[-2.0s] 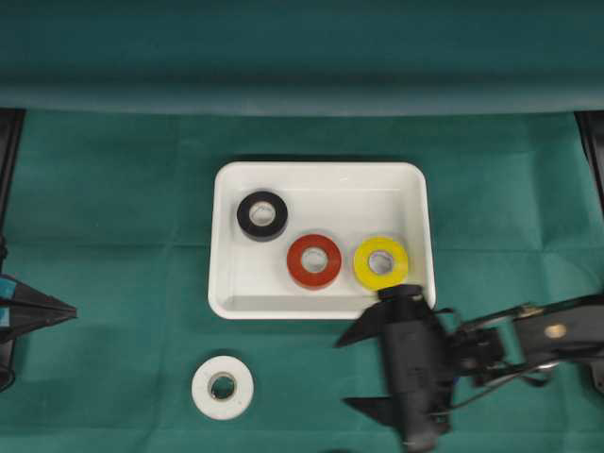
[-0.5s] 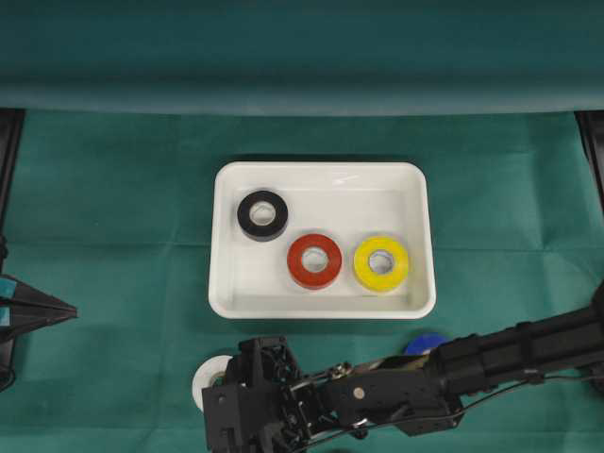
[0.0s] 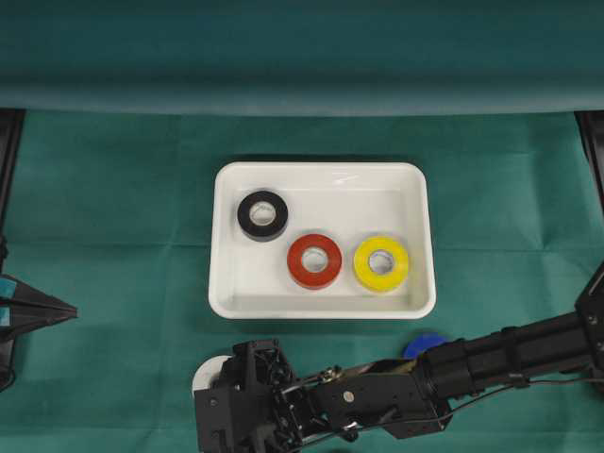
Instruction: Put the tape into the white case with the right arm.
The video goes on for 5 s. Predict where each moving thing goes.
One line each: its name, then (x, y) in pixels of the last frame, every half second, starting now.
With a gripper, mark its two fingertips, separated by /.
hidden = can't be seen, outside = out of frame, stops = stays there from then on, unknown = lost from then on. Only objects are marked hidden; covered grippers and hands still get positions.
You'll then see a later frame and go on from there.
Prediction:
white tape roll: (223, 387) (224, 385) (234, 367) (232, 361) hidden hidden hidden hidden (260, 274) stops
right gripper: (224, 389)/(230, 431) (225, 392)/(228, 415) (234, 376)/(237, 396) (232, 370)/(235, 390) (238, 303)/(240, 323) (247, 284)/(248, 304) (251, 275)/(252, 304) (256, 263)/(257, 306) (263, 257)/(265, 304) (353, 258)/(353, 313) (440, 264)/(438, 320)

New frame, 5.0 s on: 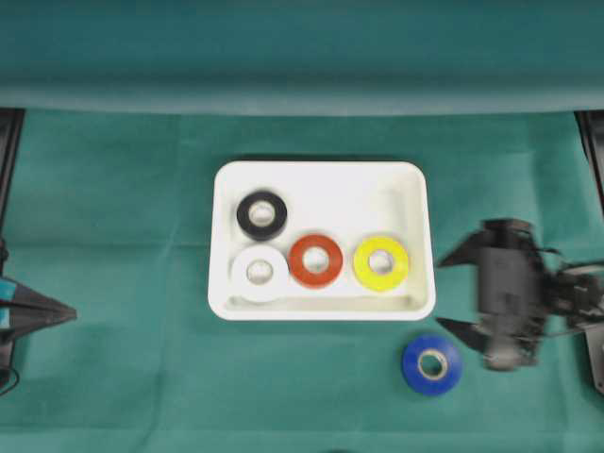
right gripper: (437, 264)/(435, 320) (510, 262)/(508, 317) (503, 304)/(510, 360) (492, 339)/(507, 395) (485, 357)/(503, 412) outside outside outside outside outside outside

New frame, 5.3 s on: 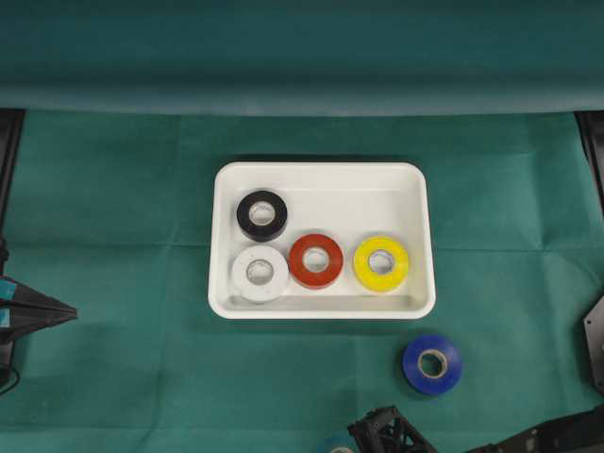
teal tape roll: (341, 451) (333, 398) (324, 265) (324, 210) (318, 210) stops
right gripper: outside (332, 407)/(338, 421) (325, 272)/(327, 292) (327, 215)/(327, 237) (324, 205)/(324, 242) (365, 208)/(363, 258) (435, 229)/(431, 279) (453, 275)/(456, 326) (458, 326)/(470, 378) (459, 344)/(475, 396) (432, 354)/(449, 405)

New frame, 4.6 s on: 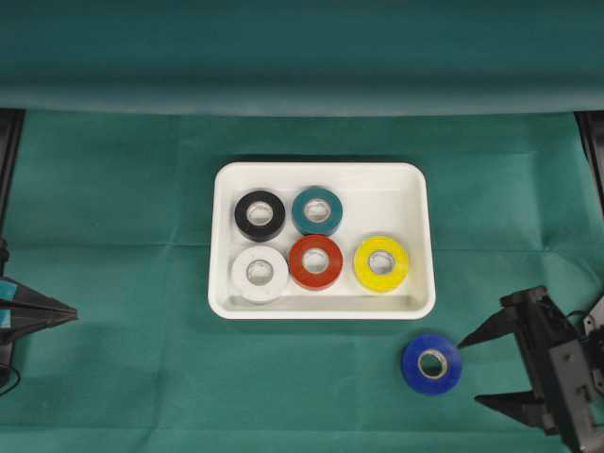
blue tape roll: (432, 364) (432, 364) (432, 364) (429, 362) (425, 360) (414, 354) (403, 349) (392, 298) (385, 239) (383, 208) (379, 218)
right gripper: (458, 346)/(474, 398) (427, 356)/(445, 407) (428, 357)/(446, 406) (427, 360)/(441, 398) (426, 363)/(436, 390) (416, 362)/(423, 383) (405, 359)/(412, 380) (393, 308)/(398, 329) (386, 248)/(387, 268) (385, 214)/(385, 236) (394, 205)/(393, 245)

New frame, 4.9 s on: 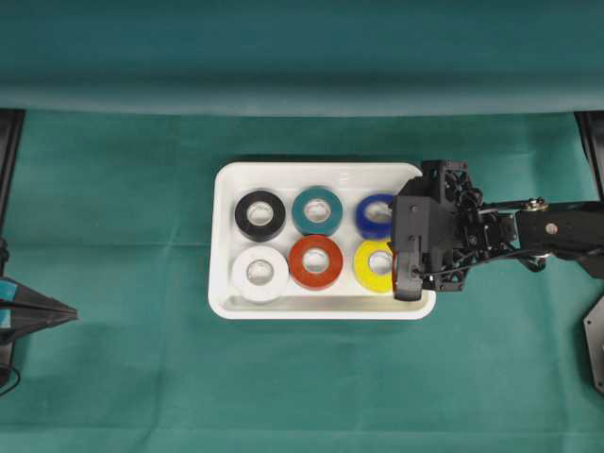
blue tape roll: (380, 218) (374, 215) (369, 213) stops
right gripper: (388, 205)/(387, 244) (428, 205)/(423, 247) (468, 206)/(459, 250) (491, 211)/(480, 258) (488, 246)/(484, 298) (485, 301)/(490, 356) (486, 310)/(493, 363) (498, 303)/(504, 357) (506, 305)/(513, 360) (508, 313)/(517, 369) (509, 316)/(518, 371)

